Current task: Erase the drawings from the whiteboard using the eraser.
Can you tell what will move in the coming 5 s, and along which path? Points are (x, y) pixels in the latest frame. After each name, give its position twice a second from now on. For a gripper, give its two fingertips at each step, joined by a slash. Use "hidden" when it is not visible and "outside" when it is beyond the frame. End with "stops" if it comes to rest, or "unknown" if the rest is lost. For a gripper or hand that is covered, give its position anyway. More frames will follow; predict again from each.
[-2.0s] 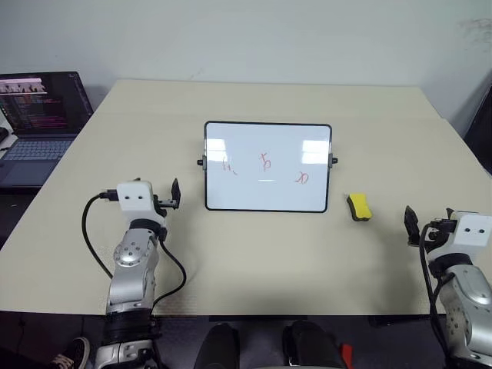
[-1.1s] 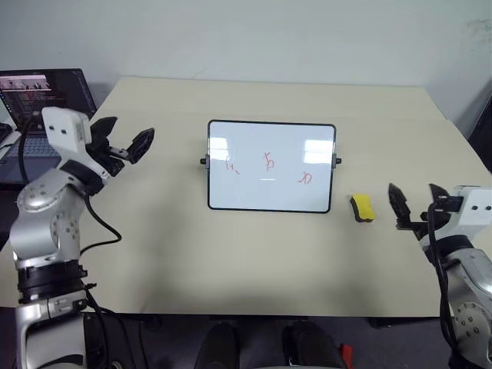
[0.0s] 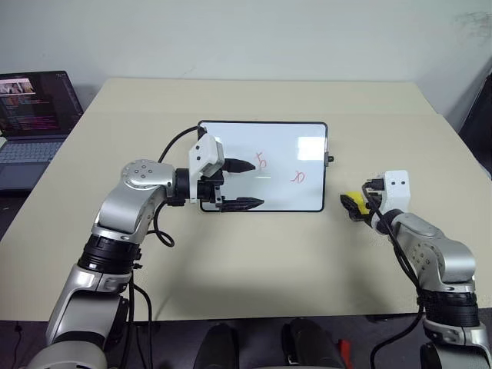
yellow and black eraser: (359, 207) (359, 207) (357, 203) (353, 200) (252, 167) hidden hidden hidden hidden hidden hidden
left gripper: (256, 168)/(264, 201) (261, 168)/(270, 203) (260, 172)/(268, 207) (208, 172)/(228, 197) (174, 171)/(198, 190) (189, 172)/(212, 192) (201, 174)/(221, 195) (202, 177)/(223, 198) (204, 177)/(225, 199) (206, 176)/(227, 198) (208, 175)/(228, 198)
right gripper: (341, 195)/(374, 191) (341, 196)/(374, 192) (346, 198)/(365, 194) (337, 198)/(358, 191) (240, 175)/(252, 156) (217, 164)/(224, 146) (218, 177)/(223, 158) (220, 170)/(225, 149) (221, 181)/(226, 161) (225, 184)/(230, 165) (228, 187)/(232, 168)

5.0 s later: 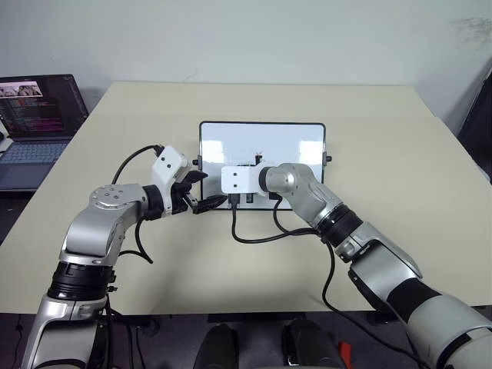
yellow and black eraser: hidden hidden hidden hidden (274, 175) (273, 164) (264, 147) hidden (266, 172) hidden hidden
left gripper: (208, 175)/(228, 198) (206, 176)/(226, 198) (205, 176)/(225, 198) (207, 175)/(227, 196) (210, 170)/(230, 191) (216, 170)/(236, 190) (222, 172)/(241, 191) (223, 174)/(242, 194) (224, 178)/(243, 199) stops
right gripper: (228, 187)/(232, 168) (222, 175)/(227, 155) (224, 174)/(228, 153) (234, 179)/(241, 161) (259, 179)/(275, 164) (260, 167)/(275, 153) (254, 151)/(268, 138) (256, 173)/(267, 157) (258, 178)/(268, 162) (261, 169)/(271, 153) (259, 175)/(269, 159)

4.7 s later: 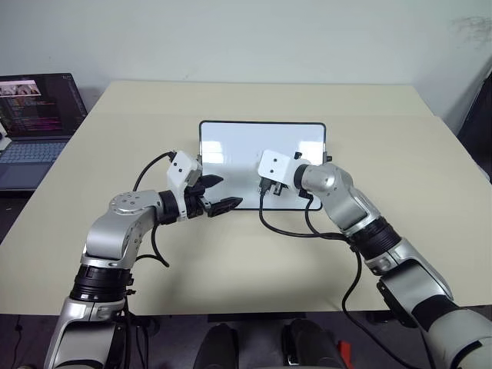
yellow and black eraser: hidden hidden hidden hidden (285, 163) (321, 207) (316, 180) (305, 182) (303, 189) (303, 191) (303, 184)
left gripper: (224, 178)/(243, 199) (225, 179)/(244, 200) (226, 180)/(245, 201) (228, 180)/(246, 201) (234, 180)/(252, 203) (247, 183)/(262, 209) (250, 187)/(264, 213) (246, 189)/(260, 214) (243, 192)/(257, 218) (242, 195)/(256, 220) (242, 196)/(256, 221)
right gripper: (262, 178)/(272, 162) (257, 173)/(267, 157) (252, 167)/(262, 151) (253, 160)/(265, 145) (271, 165)/(288, 151) (307, 209)/(323, 196) (304, 183)/(321, 170) (294, 185)/(309, 172) (292, 193)/(307, 179) (293, 195)/(307, 182) (293, 188)/(307, 174)

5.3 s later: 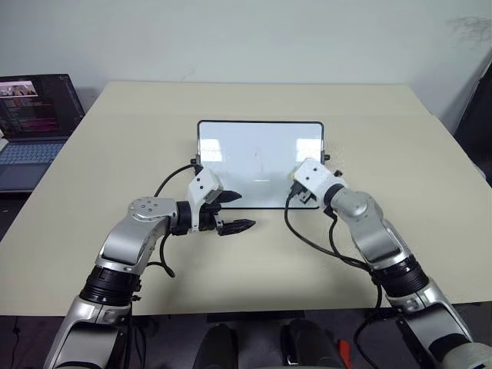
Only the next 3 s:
yellow and black eraser: (303, 180) (291, 191) (335, 199) (363, 214) stops
left gripper: (242, 196)/(256, 222) (244, 195)/(258, 221) (266, 178)/(278, 209) (301, 186)/(305, 222) (302, 189)/(306, 223) (271, 186)/(285, 214) (200, 210)/(230, 221)
right gripper: (293, 184)/(307, 170) (281, 195)/(295, 181) (320, 197)/(340, 189) (350, 209)/(370, 203) (351, 202)/(374, 196) (350, 198)/(385, 193) (349, 234)/(385, 235)

